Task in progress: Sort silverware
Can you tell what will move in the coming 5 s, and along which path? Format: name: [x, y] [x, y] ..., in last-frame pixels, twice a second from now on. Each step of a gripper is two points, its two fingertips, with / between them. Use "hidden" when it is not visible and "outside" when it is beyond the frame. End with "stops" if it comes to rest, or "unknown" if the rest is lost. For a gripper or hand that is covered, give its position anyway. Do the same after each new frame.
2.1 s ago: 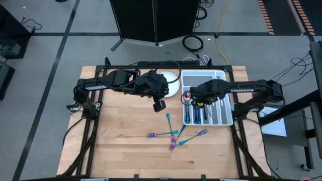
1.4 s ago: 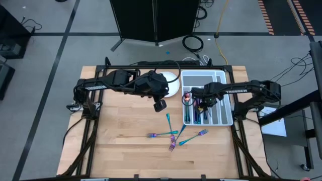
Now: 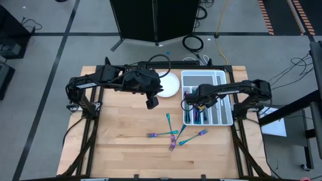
robot's left gripper: [162, 87]/[163, 89] [159, 86]/[160, 89] [159, 86]/[160, 89] [159, 86]/[160, 89] [155, 89]/[156, 91] [160, 91]/[161, 93] stops
robot's right gripper: [213, 102]/[213, 102] [213, 106]/[213, 106] [214, 105]/[214, 105] [210, 108]/[212, 107] [205, 103]/[208, 101] [204, 104]/[206, 102] [205, 106]/[206, 105] [207, 104]/[207, 104] [210, 102]/[210, 102] [211, 105]/[211, 105] [214, 95]/[214, 95]

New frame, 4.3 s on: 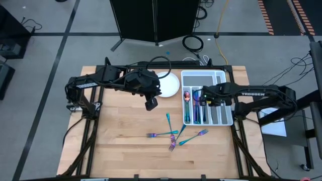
robot's left gripper: [160, 90]/[161, 93] [161, 90]/[161, 93] [160, 92]/[161, 95] [159, 96]/[159, 98] [158, 96]/[158, 99] [158, 96]/[158, 99] [150, 103]/[150, 105] [177, 118]/[178, 120] [182, 129]/[184, 132] [180, 131]/[183, 137] [177, 136]/[180, 142]
robot's right gripper: [211, 104]/[211, 104] [216, 96]/[216, 96] [212, 100]/[212, 100] [209, 101]/[209, 101] [209, 101]/[209, 101] [208, 103]/[213, 102] [201, 102]/[206, 100] [206, 120]/[209, 115] [213, 122]/[216, 117] [213, 122]/[216, 117] [210, 124]/[213, 120]

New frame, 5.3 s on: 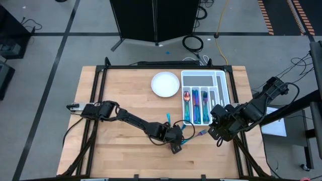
iridescent fork: [177, 138] [170, 134] [177, 120] [193, 108] [205, 109] [202, 108] [203, 105] [204, 106] stops
robot's left gripper: [176, 136]/[179, 141] [171, 135]/[171, 135] [177, 117]/[177, 117] [195, 105]/[195, 105] [208, 109]/[208, 109] [203, 107]/[203, 107] [204, 105]/[204, 105] [205, 106]/[204, 106] [206, 106]/[204, 106] [210, 105]/[208, 107] [180, 105]/[180, 108]
robot's right gripper: [210, 125]/[213, 120] [211, 126]/[214, 121] [212, 128]/[215, 123] [216, 124]/[220, 120] [218, 119]/[222, 116] [218, 119]/[222, 116] [217, 120]/[221, 118] [216, 122]/[220, 119] [216, 123]/[220, 120] [216, 123]/[220, 120] [213, 123]/[216, 119]

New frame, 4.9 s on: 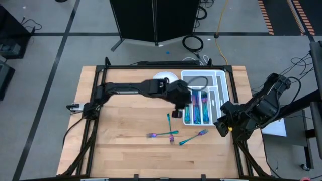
iridescent fork: [162, 134] [162, 134] [162, 134] [162, 134] [162, 133] [152, 131] [144, 122] [164, 115] [192, 109] [204, 106] [204, 105]
robot's left gripper: [191, 102]/[190, 105] [161, 122]/[161, 125] [160, 133]/[160, 136] [161, 134]/[161, 136] [160, 133]/[161, 136] [150, 133]/[150, 133] [137, 122]/[137, 122] [170, 107]/[170, 107] [194, 103]/[194, 103] [207, 105]/[207, 105] [205, 102]/[205, 102]
robot's right gripper: [215, 123]/[218, 120] [211, 123]/[214, 119] [210, 125]/[212, 121] [210, 125]/[212, 121] [209, 126]/[212, 121] [209, 126]/[211, 122] [209, 126]/[211, 122] [210, 124]/[213, 121] [213, 120]/[216, 117] [215, 116]/[219, 114] [215, 116]/[219, 114]

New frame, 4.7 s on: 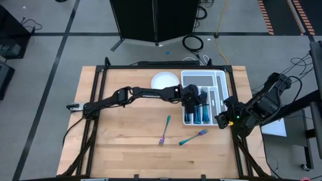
iridescent fork: [194, 137] [194, 137] [194, 137] [194, 137] [194, 137] [194, 137] [194, 137] [194, 136] [194, 135] [193, 134] [193, 125]
robot's left gripper: [204, 104]/[204, 104] [204, 103]/[204, 103] [206, 103]/[204, 103] [211, 98]/[209, 99] [199, 100]/[199, 102] [187, 123]/[187, 126] [196, 132]/[198, 140] [193, 133]/[196, 140] [193, 134]/[193, 135] [197, 137]/[197, 138] [197, 123]/[197, 123]

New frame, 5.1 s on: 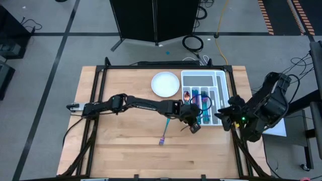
iridescent fork: [193, 122] [197, 116] [201, 110] [205, 104] stops
robot's left gripper: [198, 121]/[198, 121] [207, 108]/[207, 108] [205, 100]/[205, 100] [204, 99]/[204, 99] [205, 102]/[206, 102] [205, 102]/[206, 101] [210, 96]/[211, 96] [170, 101]/[171, 103] [160, 123]/[163, 127] [161, 128]/[166, 132] [162, 131]/[166, 135]
robot's right gripper: [215, 114]/[218, 110] [219, 100]/[221, 97] [221, 98]/[222, 95] [221, 98]/[222, 95] [220, 98]/[222, 95] [220, 99]/[221, 96] [219, 100]/[221, 97] [217, 103]/[219, 99] [216, 105]/[218, 101] stops

